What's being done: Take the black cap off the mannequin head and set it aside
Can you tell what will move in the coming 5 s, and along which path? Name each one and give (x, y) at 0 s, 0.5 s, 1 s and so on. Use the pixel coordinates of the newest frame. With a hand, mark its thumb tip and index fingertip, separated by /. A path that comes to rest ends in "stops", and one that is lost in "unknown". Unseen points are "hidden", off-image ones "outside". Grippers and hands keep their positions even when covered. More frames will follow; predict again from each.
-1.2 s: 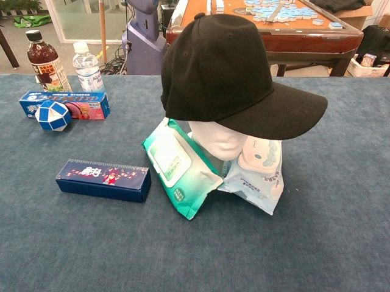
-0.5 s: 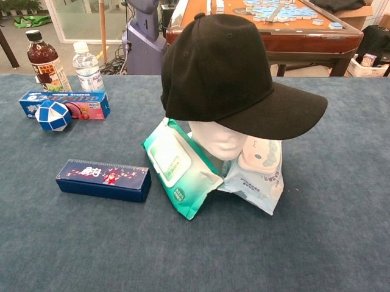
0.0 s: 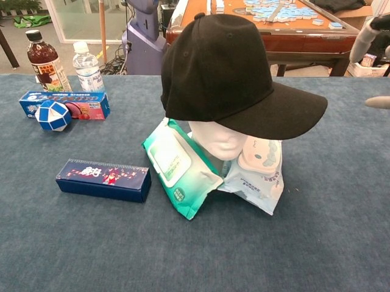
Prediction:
black baseball cap: (235, 79) (235, 79) (231, 77) (228, 74) (227, 72) (224, 67) (223, 62) (229, 53) (236, 41) (243, 26) (253, 5)
five-fingered robot hand: (366, 102)/(353, 61) (322, 115)/(309, 75) (299, 117)/(289, 77) (294, 113)/(288, 76) (293, 106)/(287, 67) (287, 94)/(285, 56) (280, 78)/(289, 52) (277, 73)/(313, 55) (277, 57)/(322, 40) (278, 37)/(327, 21) (281, 15)/(329, 0)

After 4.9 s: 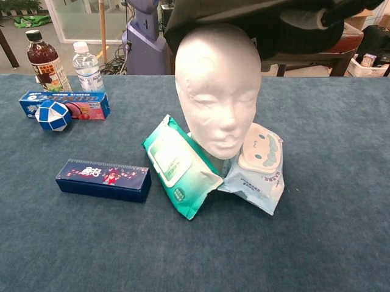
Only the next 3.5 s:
black baseball cap: (251, 6) (262, 0) (337, 0) (365, 54) (364, 90) (363, 111) (356, 144) (356, 144)
five-fingered robot hand: (281, 15)/(329, 0) outside outside outside (389, 119)/(389, 97) (383, 159)/(367, 130) (389, 158)/(372, 128) outside

